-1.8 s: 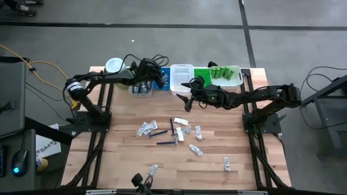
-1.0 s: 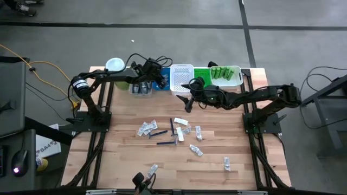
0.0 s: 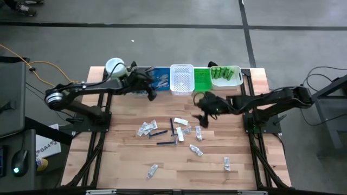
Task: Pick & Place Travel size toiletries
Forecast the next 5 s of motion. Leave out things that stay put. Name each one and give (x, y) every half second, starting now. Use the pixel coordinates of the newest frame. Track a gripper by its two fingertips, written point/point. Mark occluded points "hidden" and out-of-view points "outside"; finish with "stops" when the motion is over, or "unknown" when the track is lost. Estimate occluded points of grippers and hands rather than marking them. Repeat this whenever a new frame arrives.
robot's left gripper: (155, 82)/(158, 87) (150, 85)/(153, 90) stops
robot's right gripper: (192, 115)/(194, 105) (216, 147)/(219, 138) (224, 168)/(227, 161) (227, 179)/(229, 171) (225, 173)/(227, 163) (225, 165)/(227, 155) (226, 159)/(227, 156) (224, 155)/(224, 155) (211, 137)/(211, 137) (204, 106)/(204, 106) (203, 85)/(203, 85)

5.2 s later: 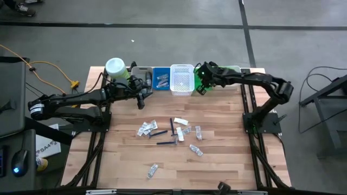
silver printed sachet: (198, 133) (198, 133) (198, 133) (198, 133) (198, 133) (198, 133) (198, 133) (197, 132) hidden hidden (202, 80)
robot's right gripper: (204, 82)/(204, 82) (202, 83)/(203, 81) (201, 86)/(205, 82) (197, 110)/(198, 105) (199, 125)/(200, 119) (198, 128)/(198, 122) (198, 131)/(198, 125) (199, 129)/(199, 129) (201, 111)/(201, 111) (201, 86)/(201, 86) (203, 75)/(203, 75)

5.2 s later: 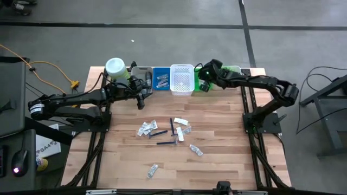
robot's right gripper: (204, 74)/(204, 74) (204, 75)/(206, 71) (197, 104)/(197, 99) (192, 124)/(194, 120) (190, 129)/(193, 127) (190, 128)/(194, 126) (188, 129)/(192, 127) (187, 132)/(190, 130) (188, 131)/(189, 131) (190, 126)/(190, 126) (198, 105)/(198, 105)

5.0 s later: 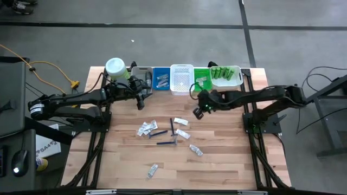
robot's right gripper: (198, 105)/(198, 105) (206, 81)/(206, 80) (204, 77)/(204, 77) (201, 82)/(204, 77) (189, 106)/(192, 102) (187, 120)/(186, 114) (186, 123)/(183, 118) (185, 122)/(182, 117) (187, 123)/(182, 118) (187, 125)/(183, 121) (188, 124)/(185, 122)

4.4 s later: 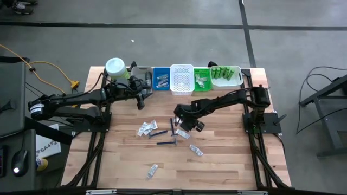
robot's right gripper: (187, 125)/(182, 121) (188, 124)/(184, 121) (189, 124)/(187, 123) (190, 125)/(186, 122) (192, 127)/(189, 124) (191, 125)/(191, 125) (190, 123)/(190, 123) (194, 115)/(194, 115) (205, 92)/(205, 92) (205, 82)/(205, 82) (204, 89)/(205, 84)

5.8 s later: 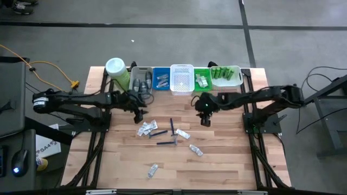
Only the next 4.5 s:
silver printed sachet: (150, 126) (150, 126) (150, 126) (150, 126) (150, 126) (151, 125) (156, 121) (161, 117) (167, 113) (172, 106)
robot's left gripper: (147, 107)/(148, 112) (148, 117)/(149, 123) (148, 117)/(149, 123) (150, 119)/(151, 125) (151, 118)/(152, 124) (153, 119)/(154, 124) (154, 121)/(154, 122) (162, 117)/(162, 117) (169, 109)/(169, 109) (172, 103)/(172, 103)
robot's right gripper: (196, 114)/(197, 110) (192, 114)/(193, 111) (193, 114)/(194, 111) (193, 114)/(194, 111) (193, 114)/(194, 111) (193, 114)/(194, 111) (193, 114)/(194, 111) (193, 115)/(194, 112) (188, 113)/(189, 109) (184, 111)/(186, 102)

